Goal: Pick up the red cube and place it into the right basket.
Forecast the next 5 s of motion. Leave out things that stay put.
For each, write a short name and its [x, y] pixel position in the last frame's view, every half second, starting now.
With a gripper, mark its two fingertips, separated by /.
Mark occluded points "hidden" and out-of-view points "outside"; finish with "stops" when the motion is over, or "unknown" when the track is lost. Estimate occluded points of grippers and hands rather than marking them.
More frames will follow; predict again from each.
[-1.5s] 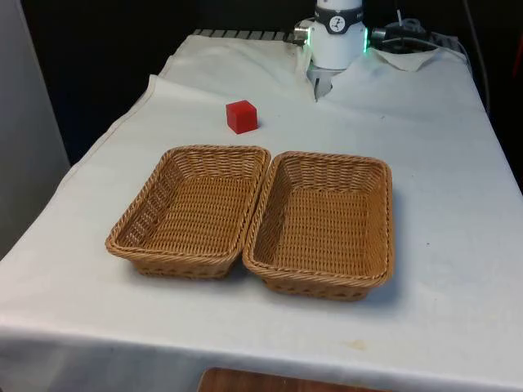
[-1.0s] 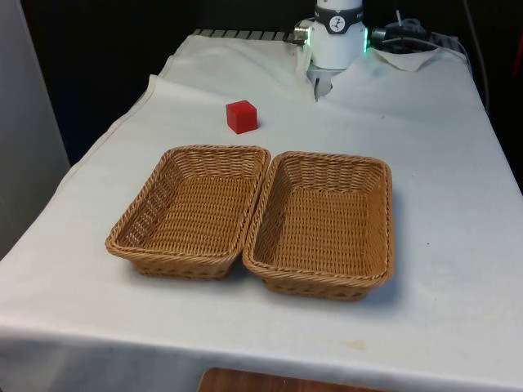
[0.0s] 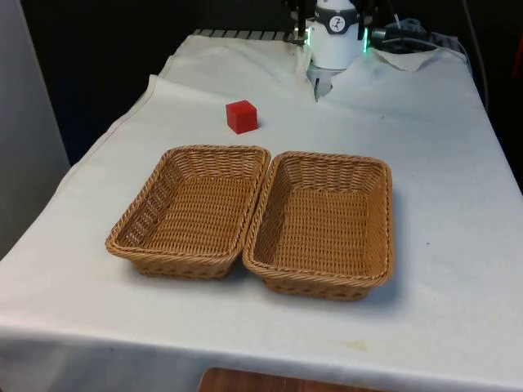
black two-finger gripper: [302, 36]/[360, 39] [302, 46]/[358, 51] [302, 57]/[356, 64] [299, 60]/[351, 67] [291, 56]/[341, 63] [278, 54]/[326, 61] [262, 56]/[307, 62] [247, 60]/[289, 67] [240, 69]/[279, 78] [237, 77]/[272, 88] [234, 84]/[266, 98]

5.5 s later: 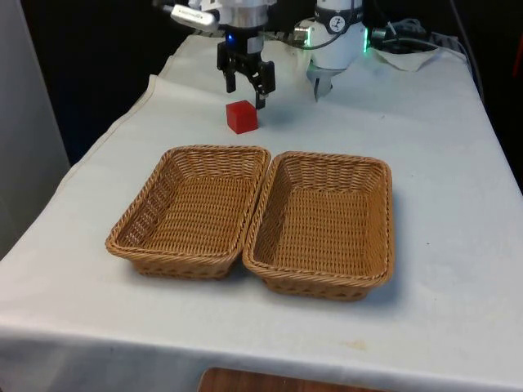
red cube: [242, 117] [242, 117] [241, 117] [239, 116] [237, 116] [237, 109] [234, 93] [225, 79] [208, 77] [191, 84] [185, 90]
black two-finger gripper: [231, 91]/[260, 108] [226, 96]/[254, 114] [223, 100]/[248, 119] [228, 104]/[246, 121] [228, 105]/[245, 121] [228, 98]/[246, 114] [223, 83]/[243, 99] [212, 69]/[235, 84] [195, 67]/[219, 84] [178, 72]/[203, 91] [172, 78]/[197, 98]

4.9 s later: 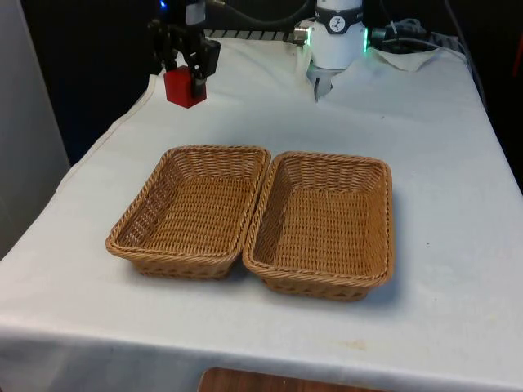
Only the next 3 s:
red cube: [186, 87] [183, 105] [188, 129] [200, 159] [205, 180] [205, 193] [204, 195]
black two-finger gripper: [172, 74]/[197, 95] [170, 91]/[195, 112] [175, 115]/[202, 137] [187, 145]/[214, 168] [192, 166]/[218, 190] [186, 171]/[226, 194] [180, 162]/[225, 184]

